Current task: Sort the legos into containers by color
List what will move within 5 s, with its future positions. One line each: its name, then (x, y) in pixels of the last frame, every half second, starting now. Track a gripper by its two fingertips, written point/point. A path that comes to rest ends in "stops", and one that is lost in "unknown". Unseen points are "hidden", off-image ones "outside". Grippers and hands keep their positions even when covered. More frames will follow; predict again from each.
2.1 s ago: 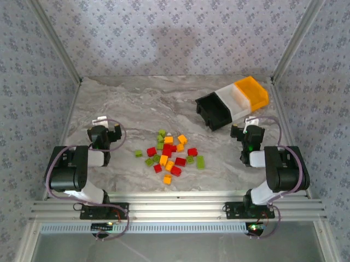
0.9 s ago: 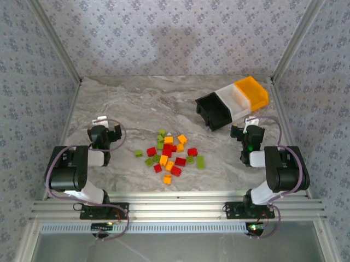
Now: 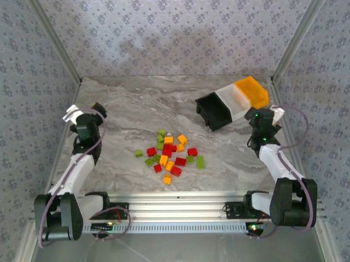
black, white and orange three-bin container: (232, 103) (232, 103) (232, 103) (220, 104) (207, 107) (193, 116) (180, 124) (178, 121) (176, 119) stops
small green lego: (162, 133) (162, 133) (162, 133) (162, 133) (161, 134) (160, 140) (158, 145) stops
small green lego: (160, 139) (160, 139) (160, 139) (160, 139) (160, 140) (159, 146) (158, 150) stops
small green lego: (160, 146) (160, 146) (160, 146) (160, 146) (160, 147) (160, 152) (160, 157) stops
orange lego: (182, 139) (182, 139) (182, 139) (182, 139) (182, 140) (183, 144) (183, 147) stops
robot's left gripper: (79, 119)/(94, 105) (92, 118)/(102, 102) (115, 128)/(127, 115) (119, 131)/(132, 119) (117, 136)/(129, 123) (113, 140)/(126, 127) (113, 142)/(127, 129) (114, 142)/(127, 130) (114, 142)/(129, 130) (131, 151)/(144, 147) (134, 152)/(141, 149)
robot's right gripper: (255, 111)/(272, 123) (232, 101)/(249, 108) (218, 102)/(232, 105) (214, 108)/(218, 108) (184, 105)/(188, 106) (167, 118)/(171, 118) (165, 125)/(169, 125) (161, 122)/(169, 122) (153, 115)/(166, 116) (166, 118)/(180, 119) (179, 118)/(193, 119)

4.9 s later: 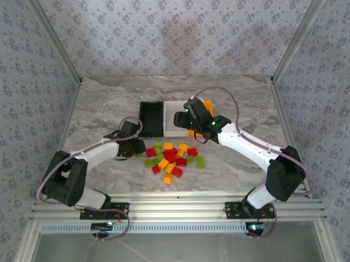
small green lego: (139, 153) hidden hidden (153, 123) stops
robot's left gripper: (134, 151)/(142, 148) (135, 154)/(140, 152) (144, 115)/(149, 113) (145, 114)/(155, 112) (145, 113)/(164, 109) (135, 135)/(153, 132) (133, 136)/(151, 132) (132, 138)/(151, 134) (130, 140)/(149, 136) (127, 142)/(146, 137) (127, 144)/(145, 139)
robot's right gripper: (178, 118)/(192, 120) (182, 120)/(197, 122) (193, 126)/(207, 129) (199, 137)/(213, 139) (194, 149)/(209, 151) (187, 150)/(200, 149) (196, 152)/(209, 152) (198, 151)/(209, 152) (201, 148)/(209, 149) (202, 141)/(210, 142) (197, 112)/(205, 114)

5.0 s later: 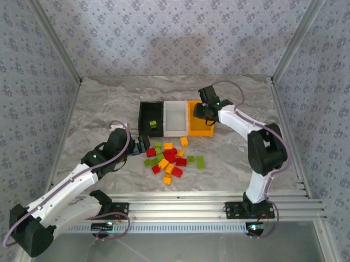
orange lego: (184, 142) (184, 142) hidden hidden hidden hidden hidden hidden hidden (180, 118) (180, 118)
robot's left gripper: (127, 144)/(145, 139) (125, 147)/(144, 142) (122, 148)/(141, 143) (121, 148)/(139, 143) (120, 149)/(138, 143) (120, 152)/(139, 146) (136, 154)/(152, 150) (135, 158)/(148, 155) (136, 150)/(151, 147) (138, 151)/(149, 149) (135, 153)/(146, 151)
robot's right gripper: (197, 112)/(205, 114) (194, 115)/(207, 118) (180, 143)/(193, 143) (181, 142)/(187, 141) (173, 122)/(179, 122) (167, 114)/(179, 114) (173, 116)/(186, 116) (180, 118)/(194, 119) (183, 121)/(196, 122) (187, 120)/(200, 122) (188, 120)/(201, 122)

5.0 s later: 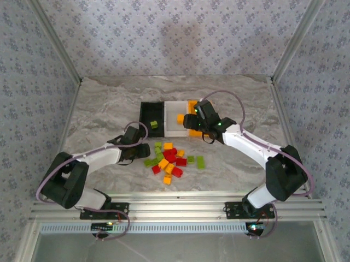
long green lego: (200, 162) (200, 162) (200, 162) (200, 162) (200, 162) hidden hidden hidden hidden (147, 124) (148, 126)
robot's left gripper: (135, 153)/(146, 151) (146, 148)/(153, 147) (190, 116)/(198, 116) (197, 111)/(209, 112) (180, 113)/(198, 113) (132, 151)/(150, 149) (123, 157)/(142, 152) (121, 153)/(140, 149) (120, 154)/(139, 150) (123, 156)/(142, 153) (140, 155)/(156, 155)
robot's right gripper: (187, 120)/(201, 122) (195, 127)/(208, 129) (209, 141)/(222, 144) (211, 142)/(224, 146) (208, 143)/(222, 147) (197, 159)/(211, 160) (200, 163)/(209, 163) (197, 154)/(203, 154) (153, 119)/(157, 118) (144, 110)/(156, 109) (168, 120)/(181, 119)

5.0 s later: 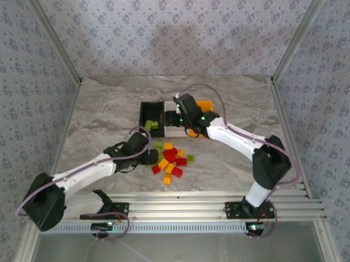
small green lego: (158, 150) hidden hidden hidden hidden hidden (154, 112) (154, 112) (154, 112) (154, 112) hidden
robot's left gripper: (138, 156)/(154, 155) (149, 151)/(161, 151) (153, 150)/(157, 150) (146, 139)/(150, 139) (148, 115)/(155, 113) (146, 119)/(164, 116) (132, 152)/(150, 149) (129, 153)/(147, 149) (128, 153)/(147, 149) (124, 155)/(143, 150) (123, 158)/(142, 153)
robot's right gripper: (164, 117)/(177, 117) (184, 128)/(196, 128) (185, 126)/(198, 127) (188, 129)/(200, 130) (191, 133)/(203, 135) (191, 141)/(204, 143) (186, 153)/(199, 153) (195, 157)/(206, 158) (197, 162)/(205, 162) (181, 141)/(186, 140) (147, 118)/(153, 116)

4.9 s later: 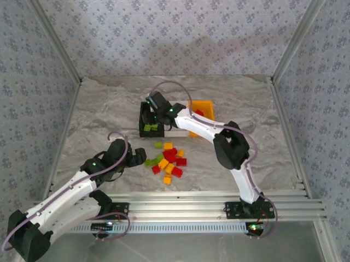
small green lego: (148, 163) (148, 163) hidden hidden (146, 159) (144, 154) (148, 153) (154, 149) (151, 153) (150, 152) hidden
robot's left gripper: (123, 157)/(142, 153) (126, 159)/(144, 155) (139, 162)/(153, 161) (137, 161)/(149, 161) (134, 161)/(143, 159) (129, 156)/(140, 154) (130, 155)/(143, 152) (138, 152)/(151, 149) (133, 156)/(147, 153) (132, 155)/(147, 152) (138, 152)/(154, 150)
robot's right gripper: (147, 118)/(153, 117) (146, 111)/(157, 111) (166, 118)/(178, 118) (176, 124)/(188, 124) (179, 122)/(192, 122) (182, 122)/(194, 123) (183, 124)/(195, 125) (162, 147)/(173, 145) (154, 152)/(165, 147) (153, 151)/(163, 147) (170, 142)/(181, 140)

